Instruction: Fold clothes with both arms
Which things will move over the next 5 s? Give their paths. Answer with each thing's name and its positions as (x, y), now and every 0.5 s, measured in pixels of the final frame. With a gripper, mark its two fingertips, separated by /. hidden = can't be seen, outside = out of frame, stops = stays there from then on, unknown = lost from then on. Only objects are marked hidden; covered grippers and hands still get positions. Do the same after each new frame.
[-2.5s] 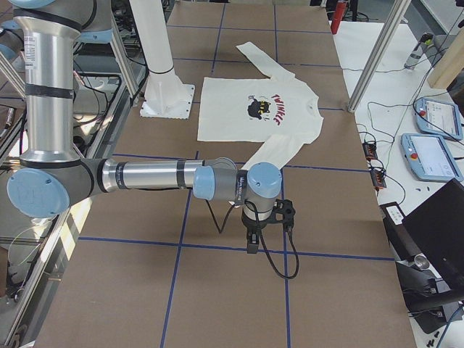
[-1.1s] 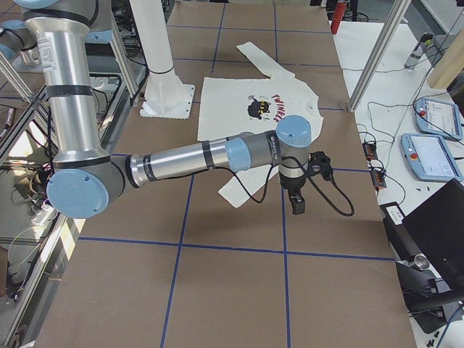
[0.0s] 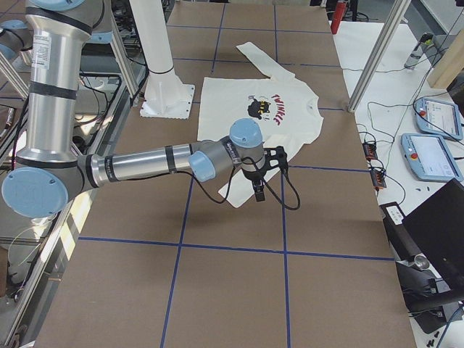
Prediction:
white long-sleeved printed shirt: (262, 117) (262, 117) (262, 117) (262, 117) (262, 117) (262, 116) (262, 116) (262, 115) (261, 111) (261, 109) (260, 107)
robot's right gripper: (253, 176)/(256, 197) (246, 184)/(246, 202) (241, 194)/(241, 207) (239, 199)/(239, 211) (237, 200)/(237, 210) (238, 203)/(238, 203) (242, 188)/(242, 188) (259, 155)/(259, 155) (284, 109)/(284, 109) (294, 77)/(294, 77) (282, 75)/(282, 75)

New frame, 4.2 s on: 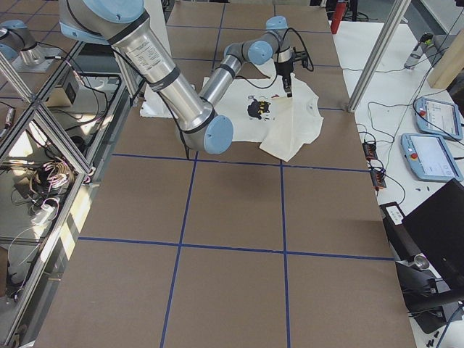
robot's left gripper: outside outside outside outside outside outside outside (266, 2)/(258, 9) (257, 19)/(250, 25) (250, 32)/(242, 38) (243, 42)/(235, 48)
robot's right gripper: (293, 89)/(293, 89) (287, 77)/(287, 77) (280, 73)/(280, 74) (279, 67)/(279, 67) (280, 63)/(280, 67) (289, 57)/(287, 67) (301, 75)/(302, 86) (303, 110)/(310, 124) (291, 139)/(299, 156) (280, 149)/(286, 166) (277, 151)/(283, 168)

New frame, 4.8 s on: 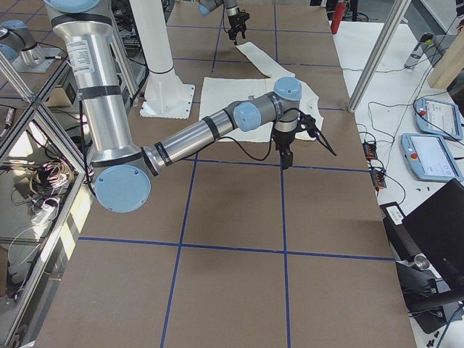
robot's left gripper: (244, 40)/(236, 46) (242, 43)/(235, 48) (241, 45)/(236, 48) (241, 45)/(236, 48) (240, 45)/(237, 48) (239, 47)/(238, 48) (240, 47)/(240, 47) (243, 45)/(243, 45) (257, 47)/(257, 47) (275, 53)/(275, 53) (294, 62)/(294, 62)

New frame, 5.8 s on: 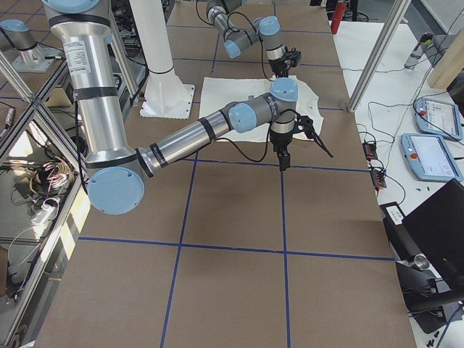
robot's left gripper: (283, 98)/(283, 98) (273, 110)/(273, 110) (270, 113)/(269, 114) (284, 97)/(278, 105) (293, 67)/(285, 75) (295, 44)/(286, 51) (295, 40)/(285, 47) stops
robot's right gripper: (276, 152)/(282, 170) (276, 152)/(282, 169) (277, 151)/(283, 168) (282, 138)/(289, 155) (281, 113)/(289, 127) (280, 100)/(284, 110) (281, 100)/(283, 107) (279, 107)/(281, 112) (277, 112)/(279, 115) stops

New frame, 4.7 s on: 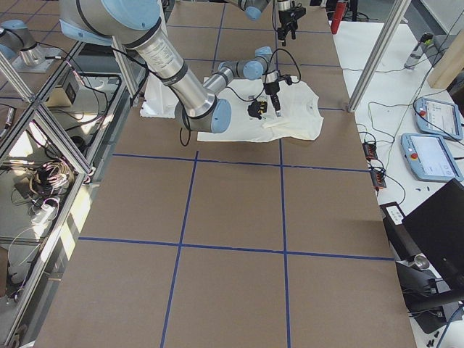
robot's left gripper: (293, 40)/(284, 47) (293, 41)/(284, 47) (293, 41)/(284, 47) (293, 41)/(284, 47) (293, 41)/(285, 48) (293, 41)/(285, 48) (293, 41)/(285, 47) (293, 41)/(285, 48) (282, 42)/(277, 48) (251, 49)/(249, 54) (224, 67)/(224, 70)
robot's right gripper: (278, 114)/(279, 117) (279, 114)/(279, 115) (279, 113)/(280, 116) (279, 116)/(280, 117) (284, 118)/(284, 118) (287, 126)/(287, 126) (291, 131)/(291, 131) (290, 122)/(293, 126) (276, 108)/(277, 121) (243, 104)/(240, 118) (220, 102)/(215, 116)

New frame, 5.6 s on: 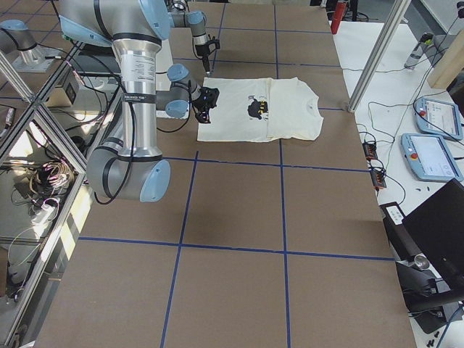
robot's right gripper: (216, 107)/(210, 123) (215, 107)/(210, 123) (215, 107)/(209, 123) (215, 107)/(209, 123) (214, 107)/(209, 123) (214, 108)/(209, 123) (214, 108)/(208, 123) (209, 118)/(204, 132) (205, 128)/(199, 140) (202, 133)/(197, 142) (201, 136)/(197, 145)

